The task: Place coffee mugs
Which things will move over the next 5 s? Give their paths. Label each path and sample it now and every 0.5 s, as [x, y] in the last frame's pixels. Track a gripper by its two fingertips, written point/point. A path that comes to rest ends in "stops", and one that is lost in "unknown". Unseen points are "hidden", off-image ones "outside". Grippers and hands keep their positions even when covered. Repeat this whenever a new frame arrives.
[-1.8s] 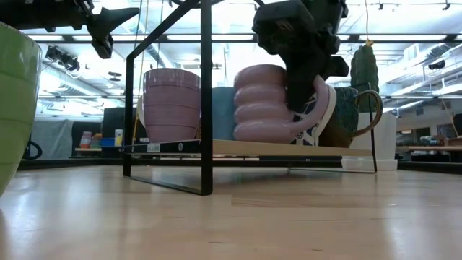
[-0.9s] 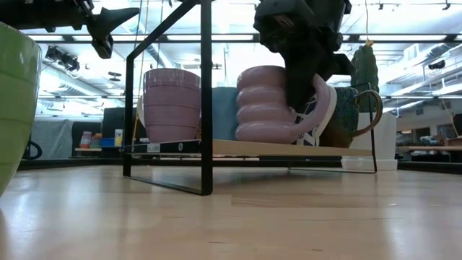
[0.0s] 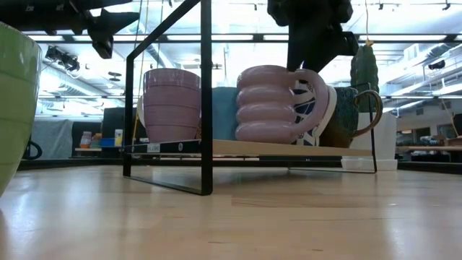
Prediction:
green and white mug: [13, 107] [13, 107] [13, 107] [13, 107] [13, 107] [13, 107] [13, 107] [13, 107] [14, 107] [61, 89] [175, 45]
robot's left gripper: [139, 14]/outside [140, 13]/outside outside outside outside outside outside outside outside outside outside
robot's right gripper: [291, 69]/[303, 80] [290, 49]/[298, 61] [289, 45]/[294, 54] [290, 53]/[293, 60] [298, 43]/[301, 50] [294, 37]/[298, 45] [298, 25]/[299, 36] [298, 23]/[300, 35] [296, 16]/[298, 30] outside/[307, 16] outside/[346, 14]

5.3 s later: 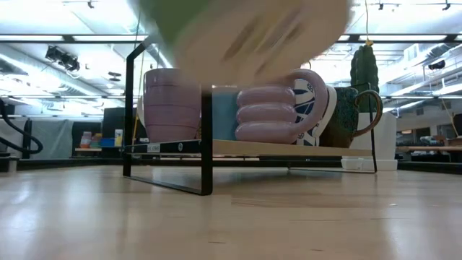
green and white mug: [244, 18] [253, 28] [263, 38] [245, 64] [233, 84] [227, 91] [223, 91] [220, 91] stops
robot's left gripper: outside outside [231, 16]/[227, 15] [205, 30]/[201, 28] [205, 66]/[201, 64] [202, 69]/[196, 67] [211, 66]/[194, 57] [208, 63]/[189, 54] [206, 53]/[186, 45] [260, 9]/outside outside

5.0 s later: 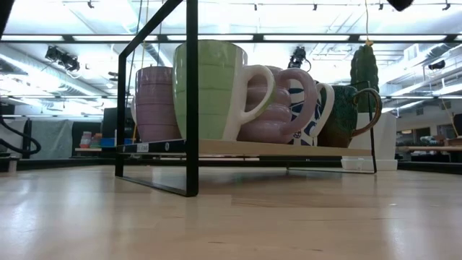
robot's left gripper: outside outside outside outside outside outside outside [114, 6]/outside [113, 42]/[109, 36] [104, 29]/[96, 19] [104, 30]/[96, 19]
robot's right gripper: outside [274, 19]/[277, 24] [257, 56]/[264, 63] [253, 60]/[261, 72] [274, 9]/[277, 31] outside outside outside/[363, 14] [372, 19]/[364, 34] [366, 28]/[362, 41] [366, 26]/[362, 39]

